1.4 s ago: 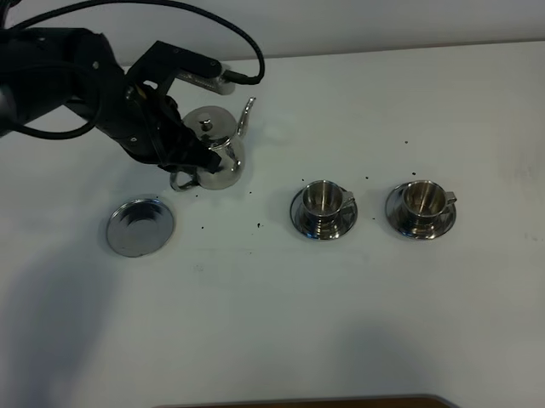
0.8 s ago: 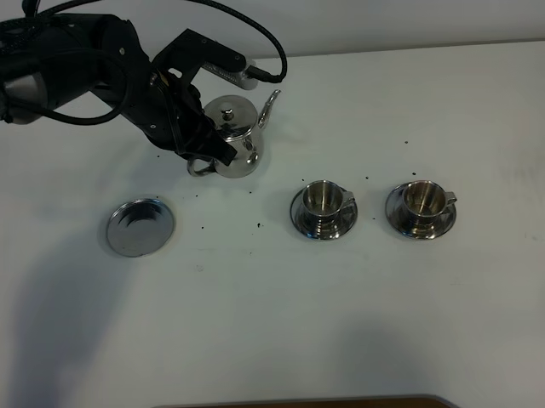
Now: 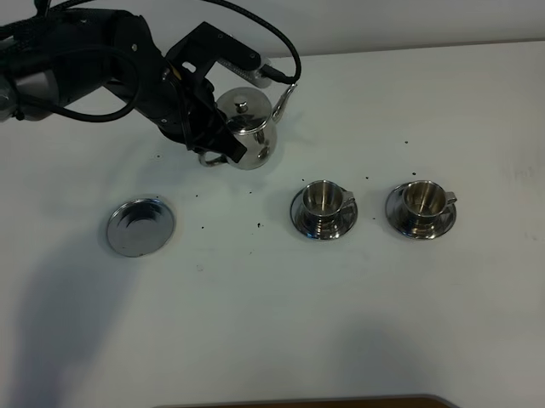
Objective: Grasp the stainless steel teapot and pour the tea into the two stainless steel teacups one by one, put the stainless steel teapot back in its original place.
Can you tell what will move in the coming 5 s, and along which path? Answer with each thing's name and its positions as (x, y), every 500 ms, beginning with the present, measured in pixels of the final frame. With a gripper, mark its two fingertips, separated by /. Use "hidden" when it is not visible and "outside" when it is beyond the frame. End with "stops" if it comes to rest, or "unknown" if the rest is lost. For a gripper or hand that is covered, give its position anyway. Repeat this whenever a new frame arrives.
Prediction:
stainless steel teapot: (246, 128) (289, 125) (333, 121) (360, 122) (366, 127) (367, 132) (355, 138) (354, 136) (360, 133) (368, 134) (381, 134)
black robot gripper: (214, 145)/(221, 154) (257, 136)/(263, 145) (300, 127)/(304, 137) (327, 122)/(329, 132) (334, 122)/(333, 132) (337, 123)/(335, 133) (328, 126)/(324, 136) (328, 122)/(324, 132) (336, 116)/(330, 126) (347, 115)/(339, 124) (362, 113)/(354, 120)

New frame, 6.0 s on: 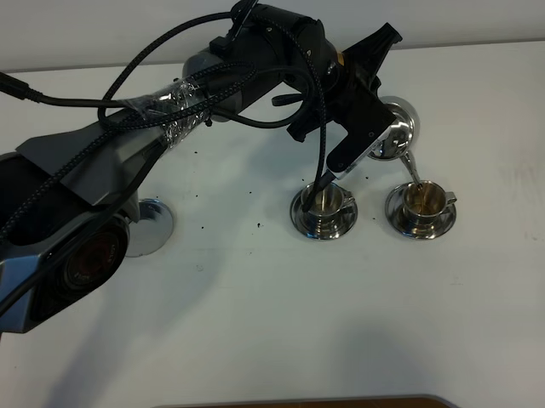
stainless steel teapot: (391, 130) (394, 123) (398, 117) (399, 116) (402, 116) (404, 120) (403, 125) (399, 129) (389, 128) (370, 124) (351, 120)
black robot gripper: (376, 105)/(367, 113) (379, 99)/(371, 106) (383, 94)/(375, 100) (385, 92)/(376, 99) (387, 92)/(379, 99) (389, 95)/(380, 102) (386, 101)/(378, 108) (381, 106)/(373, 114) (366, 110)/(360, 119) (343, 115)/(342, 125) (325, 118)/(328, 128)

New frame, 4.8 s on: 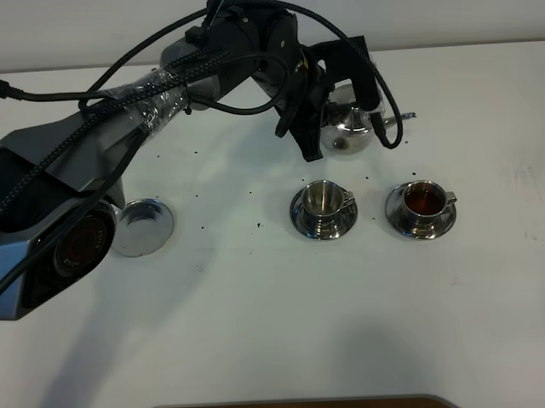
stainless steel teapot: (349, 120) (355, 121) (361, 121) (335, 121) (294, 125) (255, 159) (247, 175) (240, 164) (246, 160) (252, 155) (257, 148)
black robot gripper: (324, 116)/(326, 127) (327, 120)/(331, 130) (330, 124)/(335, 133) (299, 128)/(305, 138) (253, 138)/(260, 147) (218, 168)/(223, 177) (213, 171)/(214, 181) (209, 155)/(207, 166) (217, 149)/(213, 159) (226, 142)/(220, 152) (234, 132)/(227, 141)

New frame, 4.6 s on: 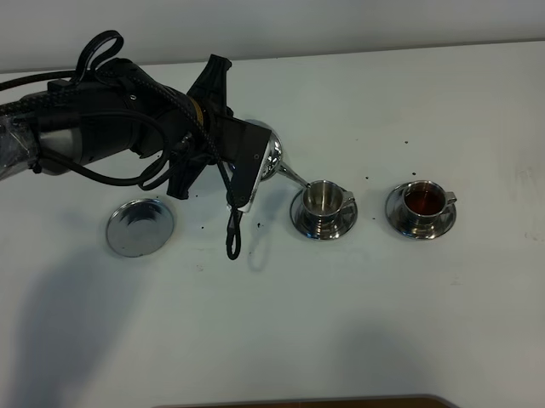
stainless steel teapot: (253, 153) (259, 146) (263, 142) (270, 137) (278, 131) (282, 127) (282, 127) (278, 134) (266, 146) (252, 161) (251, 203)
black robot gripper: (227, 139)/(221, 149) (236, 130)/(230, 138) (241, 125)/(234, 133) (250, 118)/(242, 126) (259, 110)/(250, 117) (263, 106)/(255, 113) (263, 106)/(255, 113) (257, 114)/(249, 121) (241, 130)/(235, 140) (222, 154)/(221, 165) (215, 208)/(220, 219)

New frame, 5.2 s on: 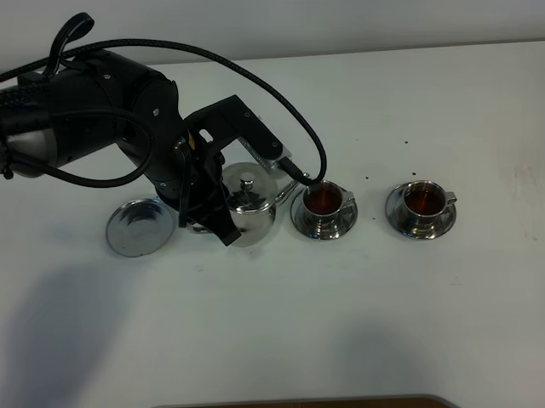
stainless steel teapot: (247, 204) (182, 184) (125, 204) (132, 197) (134, 200) (135, 205) stops
black robot gripper: (206, 216)/(214, 225) (148, 210)/(158, 218) (96, 238)/(108, 243) (105, 229)/(117, 235) (109, 232)/(120, 237) (110, 237)/(122, 242) (112, 242)/(123, 247) (116, 241)/(132, 245) (121, 239)/(140, 242) (115, 239)/(144, 241) (61, 278)/(97, 279)

